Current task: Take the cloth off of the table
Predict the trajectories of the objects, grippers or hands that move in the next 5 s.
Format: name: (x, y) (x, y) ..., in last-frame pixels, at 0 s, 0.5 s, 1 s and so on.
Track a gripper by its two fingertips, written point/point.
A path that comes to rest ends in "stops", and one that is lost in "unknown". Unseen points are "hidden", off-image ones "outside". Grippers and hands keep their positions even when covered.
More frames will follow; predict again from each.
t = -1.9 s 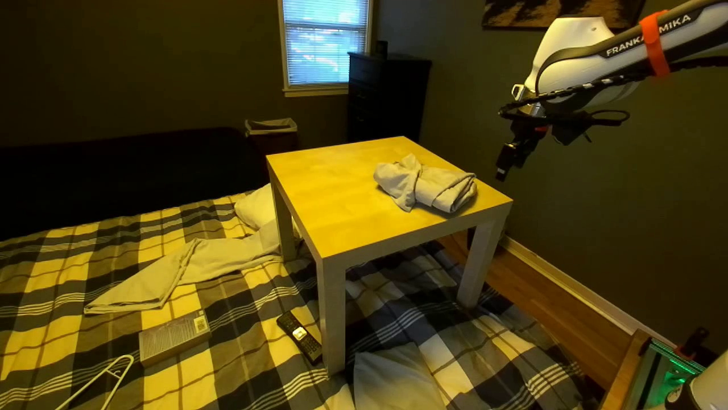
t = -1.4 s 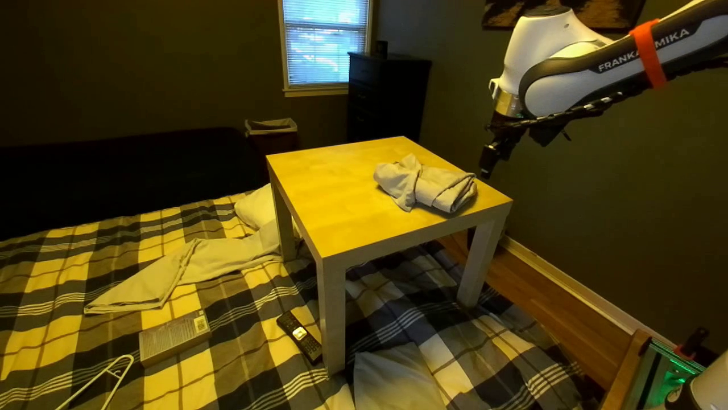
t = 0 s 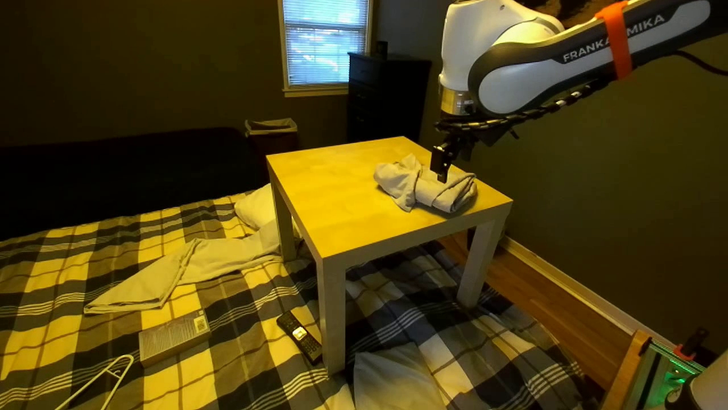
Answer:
rolled grey cloth: (425, 184) (425, 184) (425, 184) (425, 184) (425, 186) (432, 185) (434, 183) (426, 181) (394, 182) (360, 185) (341, 189)
gripper: (464, 160)/(443, 180) (448, 167)/(422, 184) (433, 174)/(404, 189) (428, 179)/(400, 195) (434, 181)/(408, 200) (441, 171)/(420, 195) (433, 177)/(423, 193) (421, 189)/(420, 191) (394, 183)/(394, 186) (357, 177)/(357, 181) (346, 179)/(347, 183)

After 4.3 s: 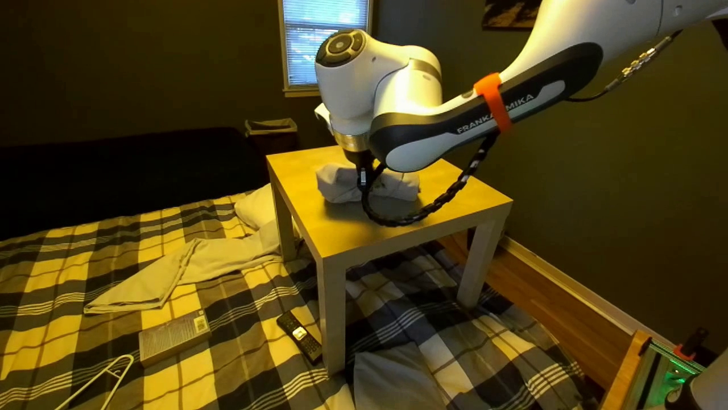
rolled grey cloth: (367, 182) (345, 189) (332, 189) (274, 215) (224, 247) (201, 263) (210, 292) (238, 335) (261, 360) (272, 373) (277, 377)
gripper: (369, 177)/(369, 181) (347, 180)/(347, 184) (335, 180)/(336, 184) (275, 192)/(277, 196) (220, 227)/(224, 230) (194, 241)/(198, 244) (206, 264)/(210, 267) (238, 310)/(242, 312) (259, 331)/(263, 332) (261, 339)/(270, 342) (229, 322)/(261, 331)

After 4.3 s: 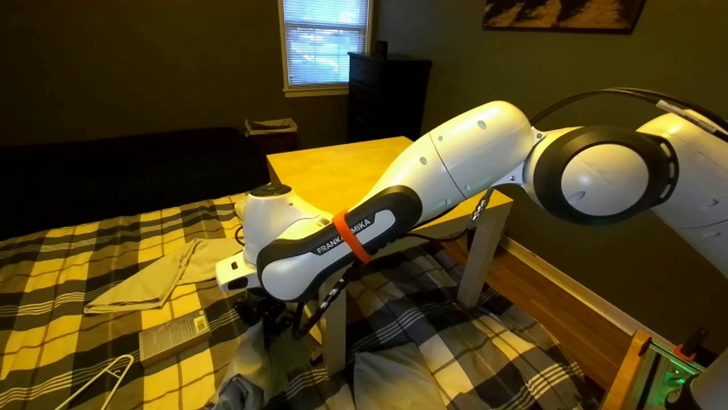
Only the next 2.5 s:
rolled grey cloth: (271, 372) (275, 376) (280, 379) stops
gripper: (262, 340)/(267, 341) (245, 330)/(269, 336) (185, 298)/(224, 318) (172, 237)/(197, 273) (250, 240)/(262, 275) (293, 231)/(295, 267)

